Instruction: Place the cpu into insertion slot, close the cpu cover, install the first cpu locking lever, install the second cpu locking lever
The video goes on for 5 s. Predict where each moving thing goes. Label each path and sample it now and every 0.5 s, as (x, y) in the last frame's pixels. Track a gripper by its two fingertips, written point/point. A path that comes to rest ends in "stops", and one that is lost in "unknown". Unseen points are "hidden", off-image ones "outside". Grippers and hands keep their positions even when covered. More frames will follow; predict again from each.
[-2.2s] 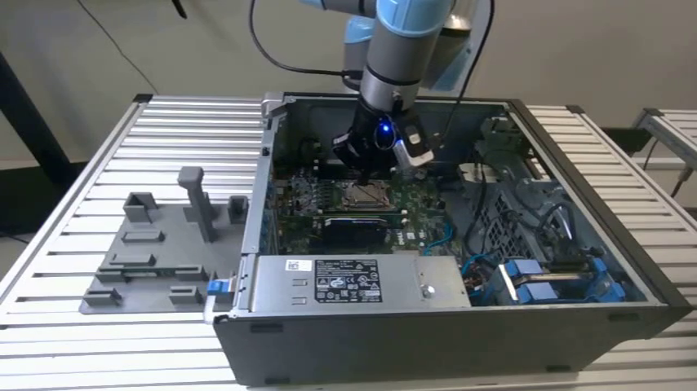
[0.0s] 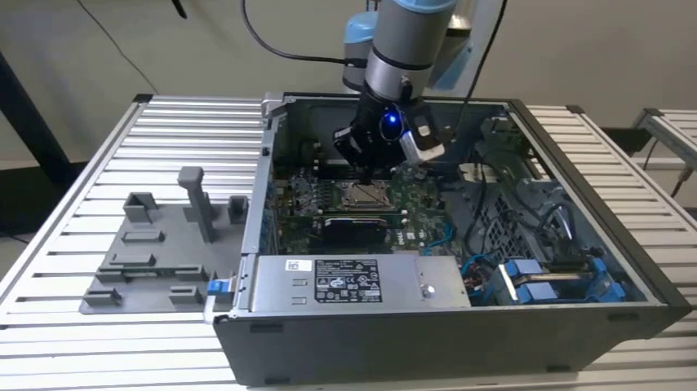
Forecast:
gripper: (366, 183)/(366, 183) (363, 182)/(363, 182) (359, 182)/(358, 182) (358, 184)/(357, 184) (355, 185)/(354, 185) (353, 186)/(353, 186) (350, 187)/(350, 187) (348, 188)/(348, 188) (348, 185)/(347, 185) (351, 184)/(351, 184) (356, 183)/(356, 183)

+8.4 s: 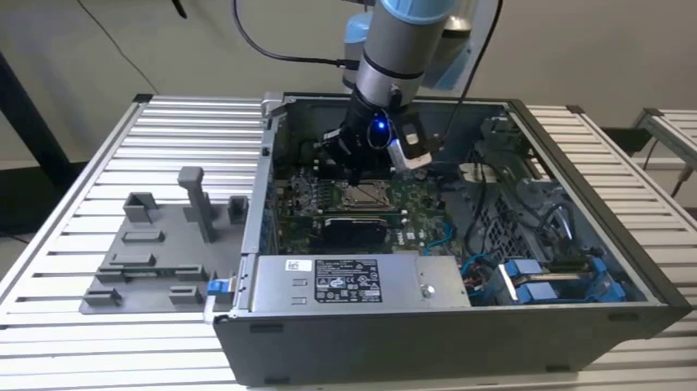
gripper: (354, 184)/(354, 184) (354, 186)/(354, 186) (353, 188)/(352, 188) (349, 191)/(349, 191) (346, 194)/(346, 194) (344, 195)/(344, 195) (344, 196)/(343, 196) (343, 197)/(343, 197) stops

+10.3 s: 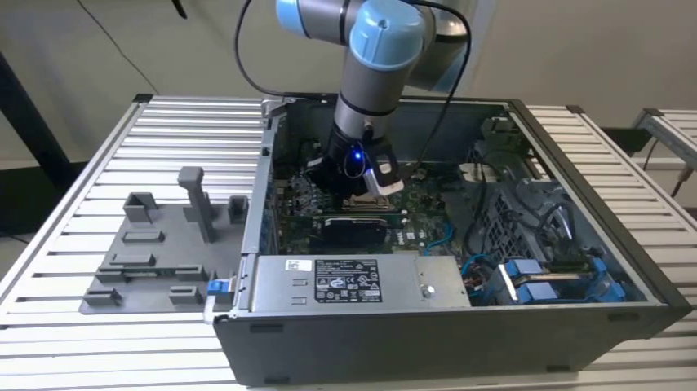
gripper: (338, 208)/(337, 208) (338, 206)/(337, 206) (339, 206)/(338, 206) (347, 209)/(347, 209) (352, 208)/(352, 208) (354, 206)/(353, 206) (355, 199)/(354, 199) (356, 189)/(355, 189) (357, 178)/(356, 178) (358, 167)/(357, 167) (359, 156)/(359, 156)

